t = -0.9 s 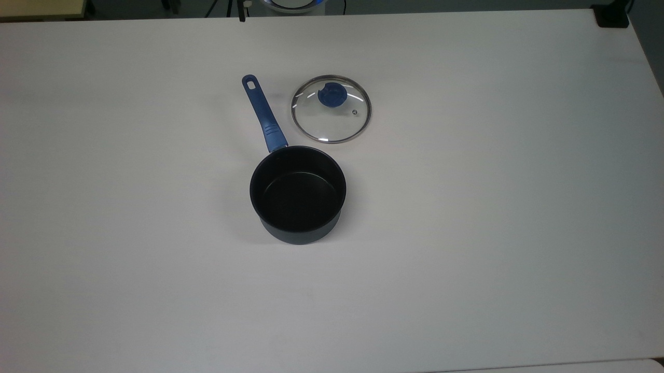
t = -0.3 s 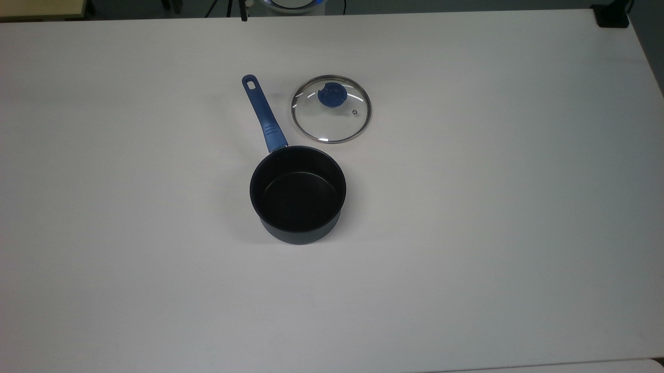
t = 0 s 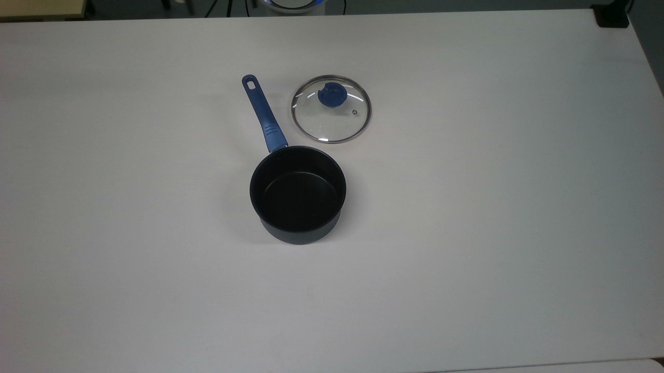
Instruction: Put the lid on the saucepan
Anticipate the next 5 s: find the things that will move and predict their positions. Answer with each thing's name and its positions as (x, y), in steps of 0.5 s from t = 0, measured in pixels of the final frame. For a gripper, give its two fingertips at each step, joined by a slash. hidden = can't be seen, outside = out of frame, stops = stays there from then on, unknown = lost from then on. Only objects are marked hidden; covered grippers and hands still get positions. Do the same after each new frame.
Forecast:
gripper: (194, 10)/(251, 3) (291, 54)/(335, 40) (321, 100)/(358, 85) (316, 115)/(352, 100) (312, 103)/(343, 90) (320, 101)/(334, 95) (311, 110)/(350, 96) (314, 119)/(351, 104) (319, 119)/(344, 108) (327, 110)/(352, 99) (318, 83)/(351, 76)

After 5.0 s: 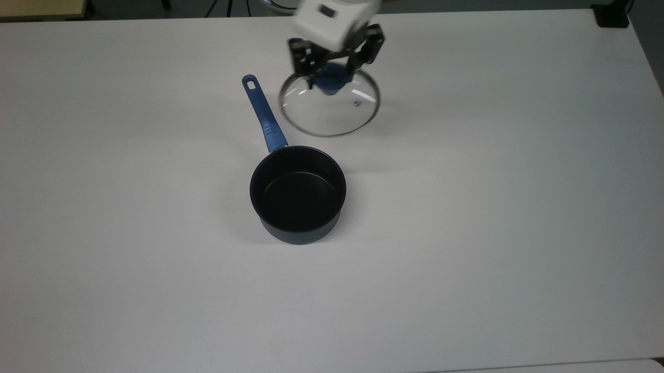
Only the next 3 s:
glass lid with blue knob: (330, 98) (298, 161) (304, 182) (306, 191) stops
gripper: (312, 84)/(347, 78) (279, 140)/(315, 147) (294, 169)/(328, 178) (290, 173)/(324, 183) (280, 169)/(330, 183) (236, 76)/(291, 94) outside/(254, 1)

